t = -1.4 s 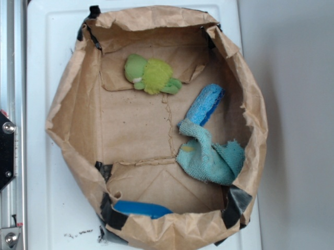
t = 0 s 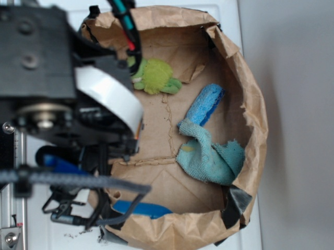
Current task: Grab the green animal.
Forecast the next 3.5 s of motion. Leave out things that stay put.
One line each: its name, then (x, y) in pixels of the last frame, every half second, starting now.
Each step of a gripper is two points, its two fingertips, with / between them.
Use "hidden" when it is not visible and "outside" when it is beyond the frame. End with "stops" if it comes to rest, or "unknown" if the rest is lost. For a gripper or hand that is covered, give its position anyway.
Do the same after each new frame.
black robot gripper: (83, 174)/(117, 108) (141, 144)/(184, 83) (148, 131)/(180, 76) (152, 130)/(182, 79) (152, 131)/(184, 81) (168, 109)/(198, 62) (162, 104)/(185, 60) (159, 105)/(179, 62)

